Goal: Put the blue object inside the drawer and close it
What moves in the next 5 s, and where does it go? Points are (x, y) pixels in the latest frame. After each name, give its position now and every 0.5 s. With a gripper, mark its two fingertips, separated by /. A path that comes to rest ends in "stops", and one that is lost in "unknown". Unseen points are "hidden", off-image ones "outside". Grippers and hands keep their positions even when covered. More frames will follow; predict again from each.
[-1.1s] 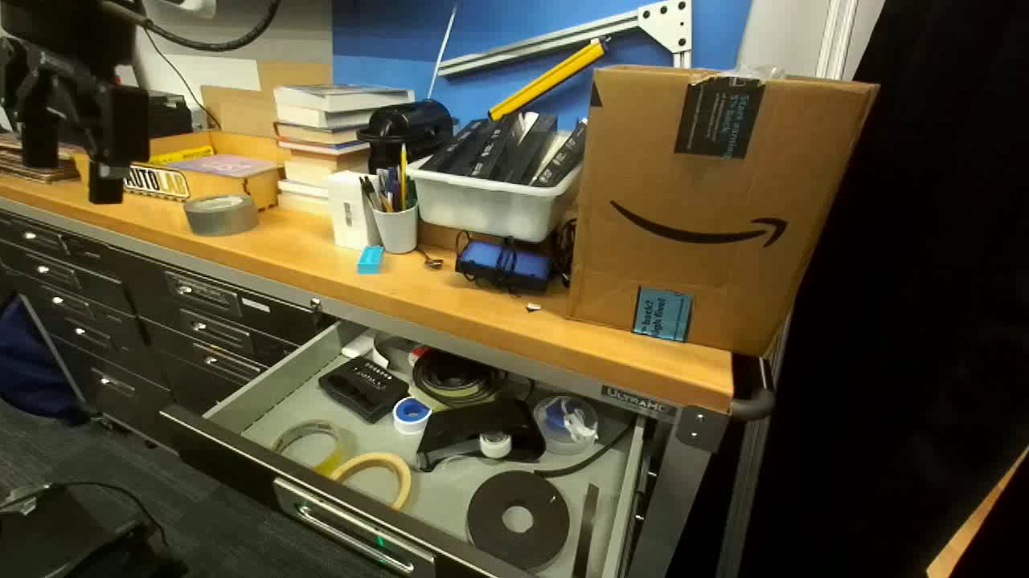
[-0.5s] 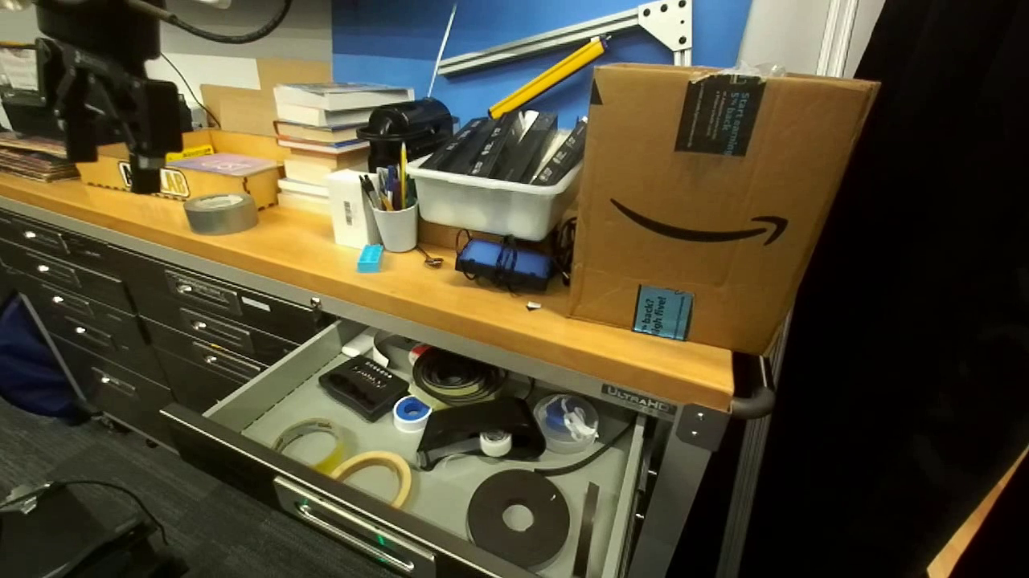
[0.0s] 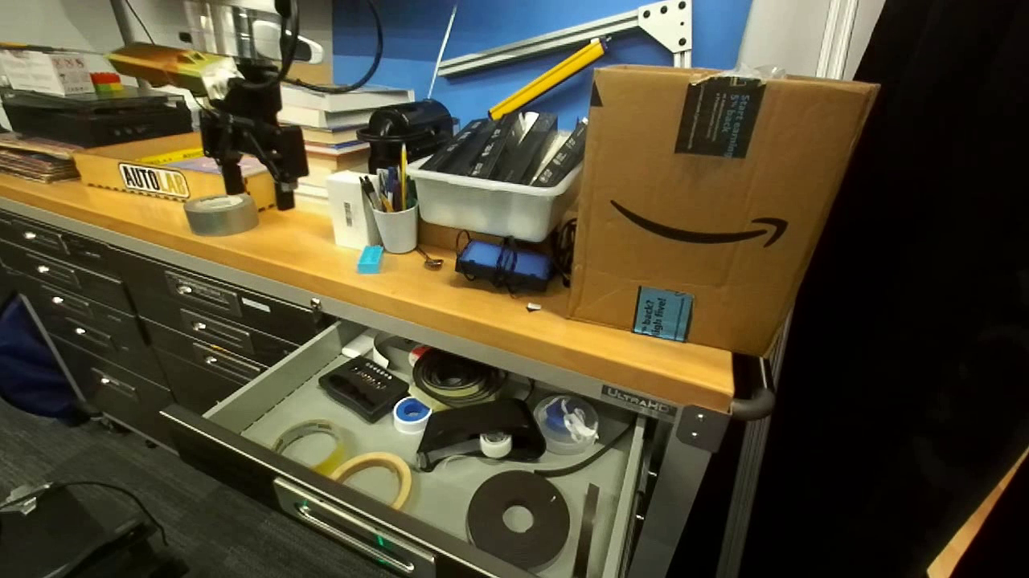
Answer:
blue toy brick: (370, 258) (370, 258) (370, 258) (371, 262) (361, 270) (334, 332) (333, 405) (342, 422) (347, 417) (380, 386) (410, 356)
black drawer with grey interior: (418, 458) (418, 458) (418, 458) (418, 458) (418, 458) (418, 458) (418, 458) (420, 456) (425, 452) (454, 437) (480, 413)
gripper: (286, 208)/(239, 194) (358, 235)/(319, 226) (384, 265)/(347, 254) (393, 271)/(370, 262) (369, 277)/(356, 271) (334, 328)/(327, 318) (295, 400)/(286, 370) (191, 495)/(171, 433) (186, 535)/(180, 472) (255, 455)/(248, 410) (308, 392)/(298, 361)

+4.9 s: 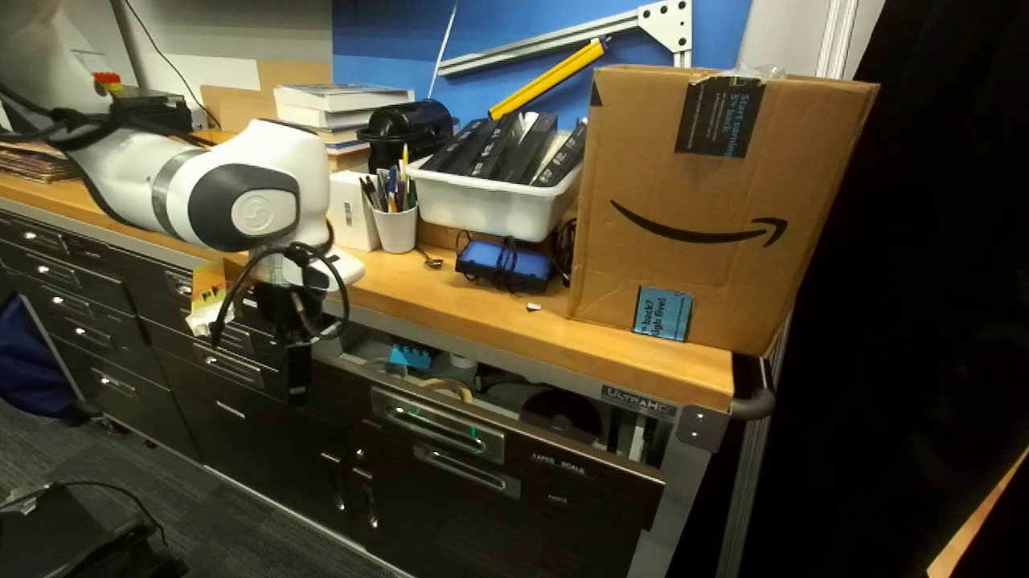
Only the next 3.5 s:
black drawer with grey interior: (478, 417) (486, 401) (487, 398) stops
gripper: (296, 405)/(286, 371) (327, 360)/(318, 333) (307, 350)/(295, 320) (280, 406)/(266, 374) (351, 412)/(342, 379) (345, 399)/(343, 365) (288, 368)/(278, 338) (269, 320)/(241, 298)

